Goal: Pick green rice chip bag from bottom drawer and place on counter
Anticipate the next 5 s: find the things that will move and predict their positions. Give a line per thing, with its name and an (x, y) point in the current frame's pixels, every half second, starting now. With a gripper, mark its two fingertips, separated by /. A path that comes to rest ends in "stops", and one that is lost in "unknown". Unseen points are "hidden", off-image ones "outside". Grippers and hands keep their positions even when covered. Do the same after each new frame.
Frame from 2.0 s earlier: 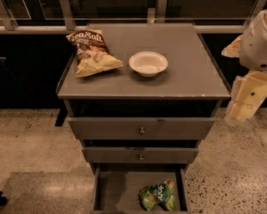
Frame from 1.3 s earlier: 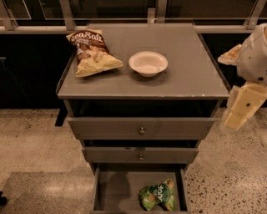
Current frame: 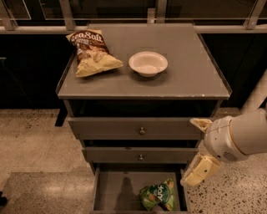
robot gripper: (191, 120)/(182, 184) (185, 151)/(171, 207) (183, 164)/(167, 212) (184, 165)/(168, 210) (184, 160)/(170, 199) (184, 161)/(170, 199) (183, 163)/(169, 199) (178, 163)/(166, 197) (176, 164)/(164, 196) (177, 168)/(164, 199) (174, 172)/(161, 199)

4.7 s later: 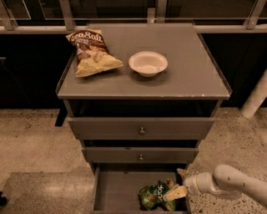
robot gripper: (177, 169)/(164, 199) (173, 174)/(159, 199) (169, 175)/(156, 198) (166, 174)/(154, 196) (163, 173)/(151, 194) (162, 178)/(151, 199) (160, 183)/(151, 204) (159, 187)/(151, 207) (157, 190)/(151, 205) (156, 192)/(151, 203) (156, 194)/(153, 201)

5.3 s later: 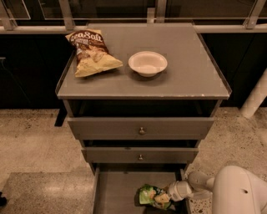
green rice chip bag: (156, 197) (163, 196) (170, 194) (176, 191) (179, 182) (180, 174) (179, 166) (181, 164) (190, 156) (205, 138) (208, 122)
robot gripper: (157, 195)/(155, 199) (164, 193)/(162, 199) (172, 190)/(169, 198) (178, 185)/(175, 194) (181, 175)/(178, 185) (183, 164)/(179, 176) (182, 154)/(178, 168) (185, 151)/(181, 166) (194, 142)/(190, 159) (209, 121)/(204, 141) (213, 104)/(207, 125)

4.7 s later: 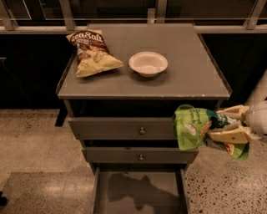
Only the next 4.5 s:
green rice chip bag: (209, 131) (207, 117) (206, 110) (205, 101) (205, 84) (204, 72) (204, 70) stops
robot gripper: (213, 113)/(208, 134) (212, 100)/(207, 121) (212, 93)/(206, 113) (212, 86)/(206, 105) (210, 72)/(205, 88) (210, 62)/(204, 76) (210, 61)/(204, 73) (210, 60)/(204, 72) (210, 58)/(203, 73) (211, 57)/(202, 75)

